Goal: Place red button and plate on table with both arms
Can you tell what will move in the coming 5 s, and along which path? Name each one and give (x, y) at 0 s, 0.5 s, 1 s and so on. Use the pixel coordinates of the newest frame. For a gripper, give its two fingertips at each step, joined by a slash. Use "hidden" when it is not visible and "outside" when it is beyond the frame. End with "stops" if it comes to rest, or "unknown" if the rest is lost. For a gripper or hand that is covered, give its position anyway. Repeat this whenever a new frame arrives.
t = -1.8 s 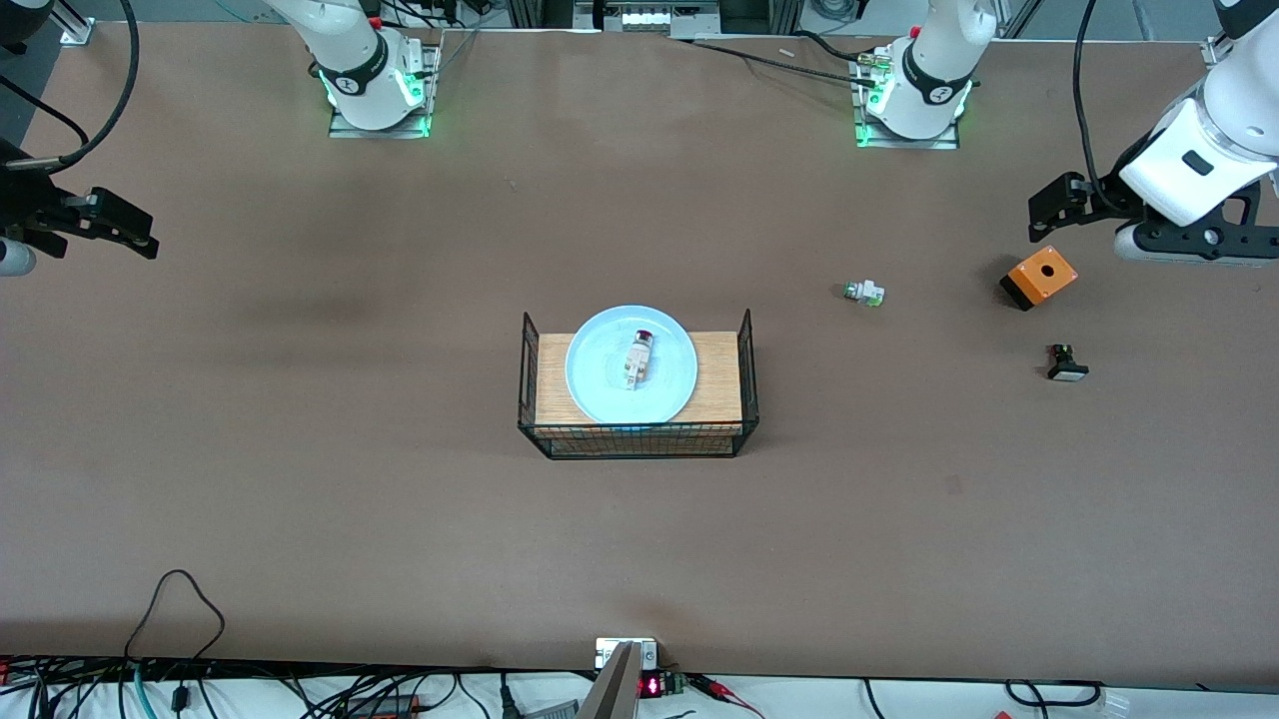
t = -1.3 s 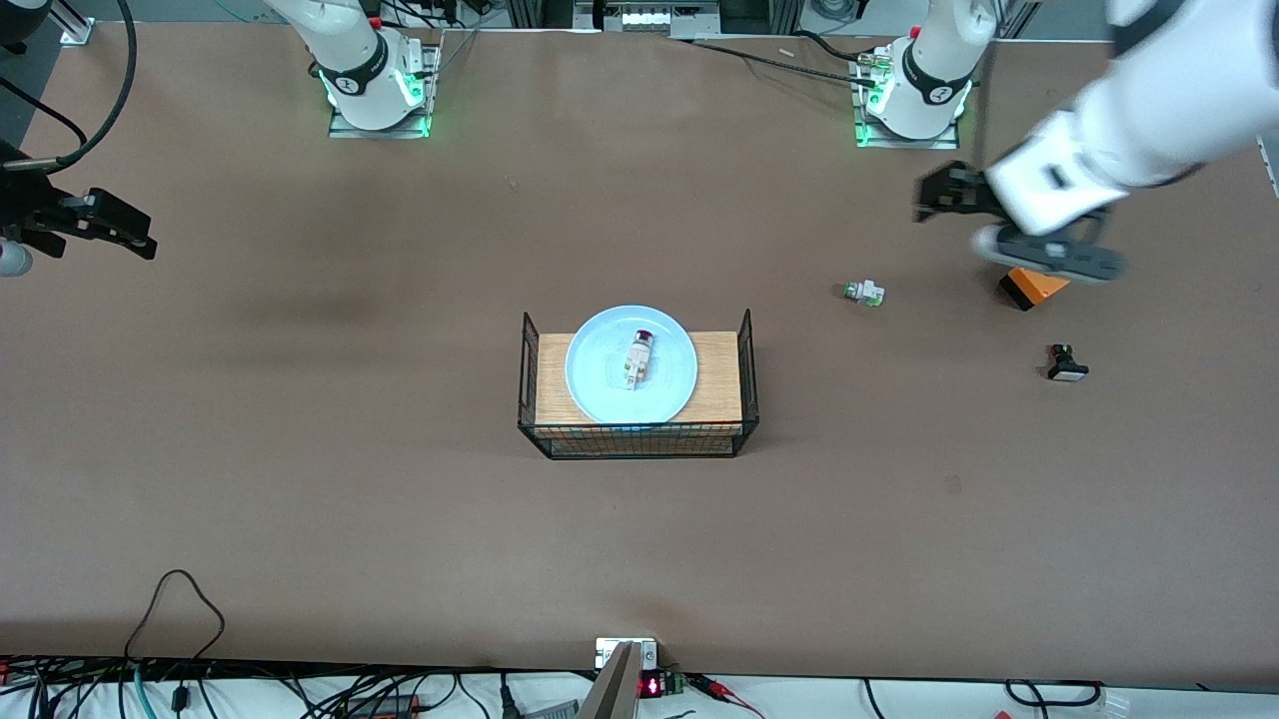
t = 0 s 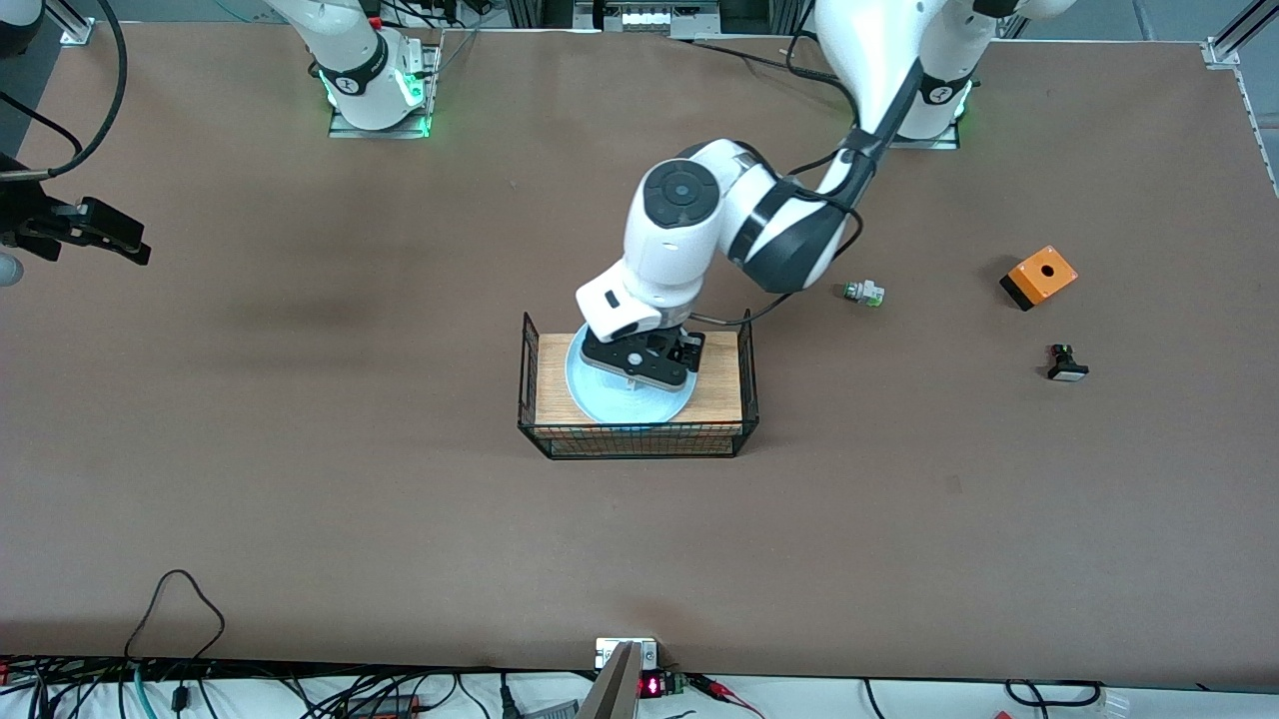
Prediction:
red button with white body: (637, 359) (637, 359) (647, 348) hidden hidden (942, 355) (931, 361) (921, 367) stops
robot's left gripper: (608, 353)/(667, 372) (608, 351)/(655, 367) (618, 358)/(640, 366) (776, 303)/(803, 307) (908, 327)/(932, 332) (922, 371)/(941, 378) (902, 370)/(926, 378) (904, 354)/(957, 373) (952, 324)/(1018, 346) (1003, 280)/(1084, 289) (1048, 290)/(1128, 290)
robot's right gripper: (60, 253)/(143, 257) (64, 256)/(144, 261) (65, 257)/(145, 262) (67, 256)/(146, 261) (172, 246)/(242, 262) (415, 254)/(480, 273) (509, 279)/(561, 311) (555, 296)/(597, 335) (580, 305)/(619, 344) (585, 314)/(616, 347) (594, 325)/(608, 340)

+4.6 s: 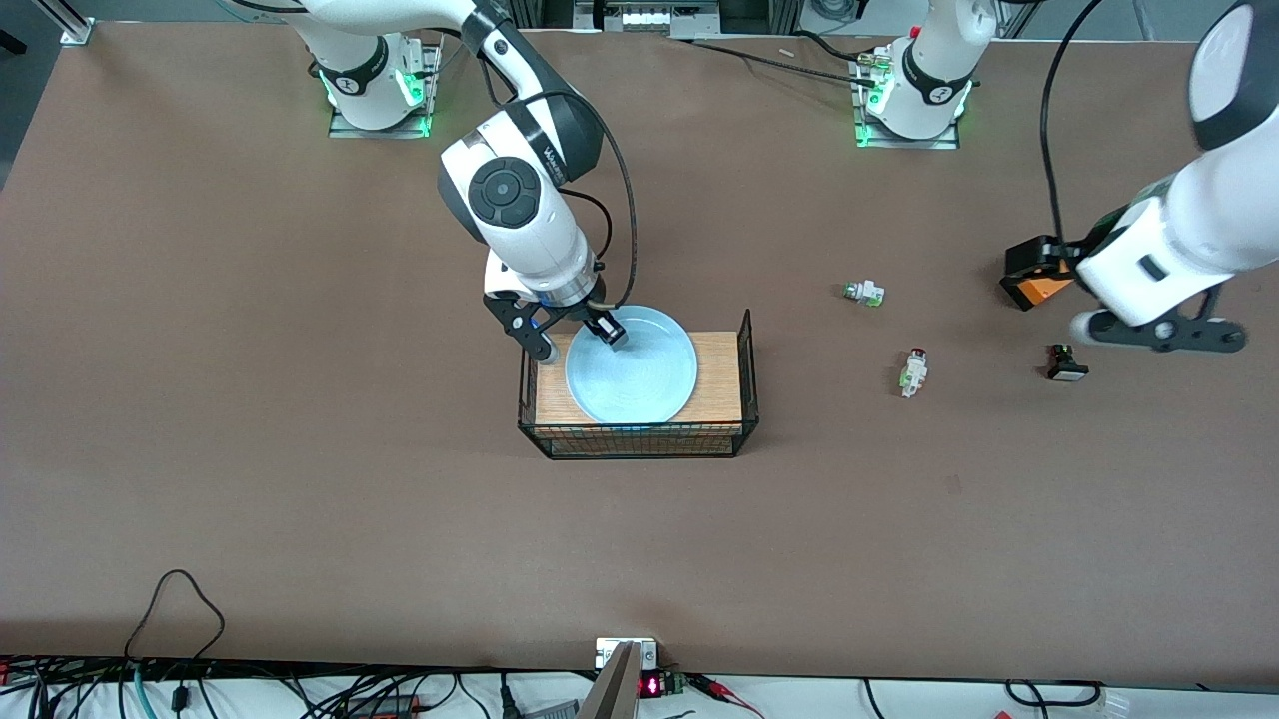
light blue plate: (632, 365) (641, 369) (642, 369) (626, 354) (556, 365) (438, 371) (370, 359) (322, 342) (312, 336) (318, 333) (322, 332)
robot's left gripper: (1013, 277)/(1096, 284) (1048, 282)/(1127, 281) stops
robot's right gripper: (588, 318)/(614, 344) (596, 329)/(604, 338) (599, 333)/(600, 334) (583, 309)/(583, 310) (519, 305)/(521, 306) (368, 338)/(369, 339) (232, 328)/(234, 329) (239, 335)/(240, 335) (258, 330)/(259, 330) (241, 338)/(266, 337) (231, 339)/(288, 338)

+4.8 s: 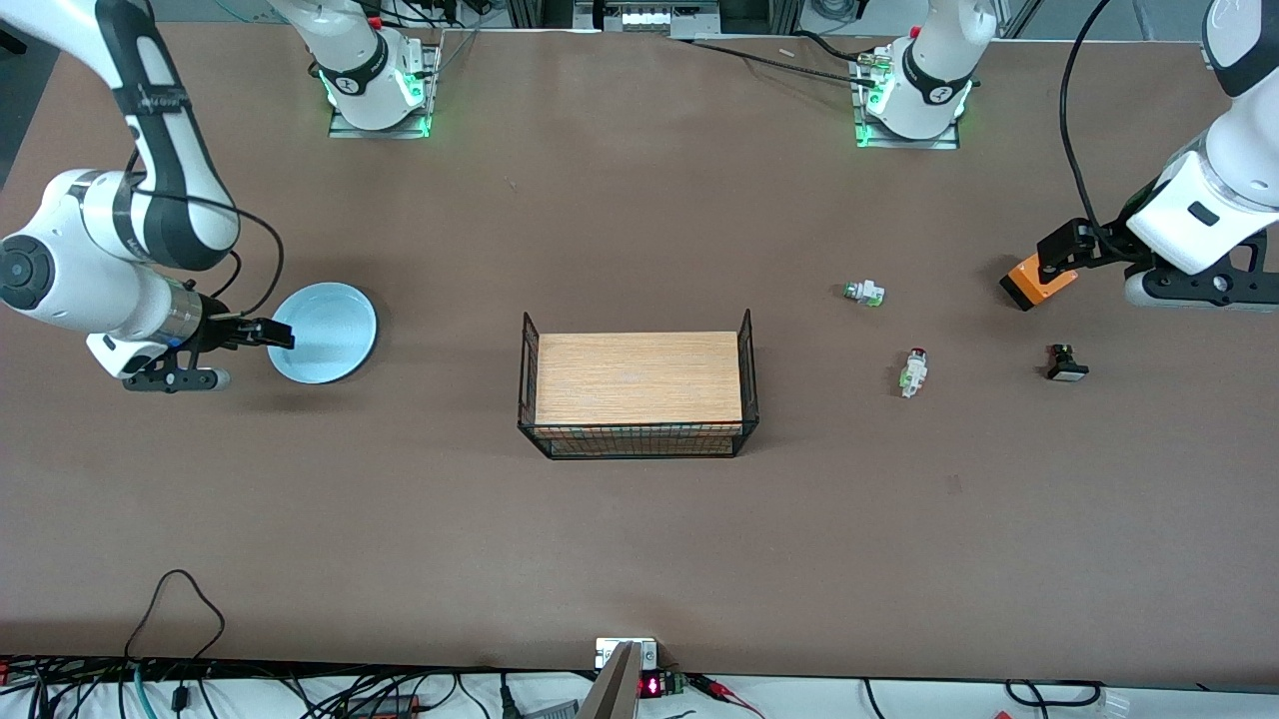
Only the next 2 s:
robot's right gripper: (236, 343)/(287, 343) (176, 320)/(241, 318) (86, 281)/(162, 281) (47, 239)/(128, 243) (58, 227)/(136, 233)

